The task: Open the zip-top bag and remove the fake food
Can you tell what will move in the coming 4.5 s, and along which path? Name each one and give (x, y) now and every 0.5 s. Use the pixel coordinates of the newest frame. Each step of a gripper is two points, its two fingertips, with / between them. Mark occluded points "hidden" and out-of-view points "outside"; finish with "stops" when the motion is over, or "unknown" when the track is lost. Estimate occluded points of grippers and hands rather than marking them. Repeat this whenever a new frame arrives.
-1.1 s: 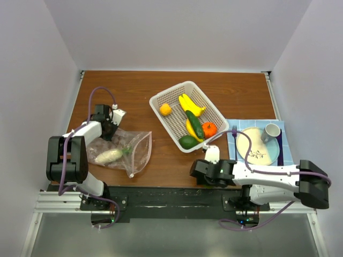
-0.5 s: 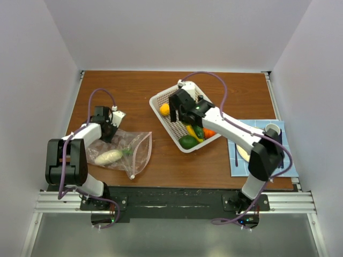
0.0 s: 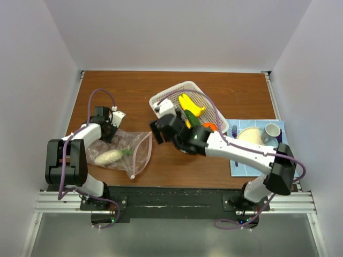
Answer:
clear zip-top bag: (122, 152) (119, 152) (115, 154) (112, 158) (115, 159) (115, 158) (116, 157) (117, 155) (120, 150) (124, 143)
white toy radish with green leaves: (111, 156) (112, 157) (110, 158) (108, 160) (111, 161) (114, 161) (123, 161) (135, 154) (160, 125) (181, 107)
robot's left gripper: (108, 140)/(108, 140) (109, 140)/(109, 140) (104, 134)/(106, 135) (100, 155)/(100, 155) (108, 155)/(108, 155) (108, 155)/(108, 155) (108, 155)/(108, 155) (103, 151)/(103, 151) (105, 142)/(105, 142) (122, 109)/(124, 111)
robot's right gripper: (159, 131)/(175, 123) (146, 154)/(154, 146) (138, 160)/(145, 151) (130, 169)/(138, 156) (125, 172)/(132, 158) (122, 169)/(126, 160) (133, 165)/(133, 165) (145, 161)/(145, 161) (176, 121)/(176, 121) (179, 117)/(196, 111)

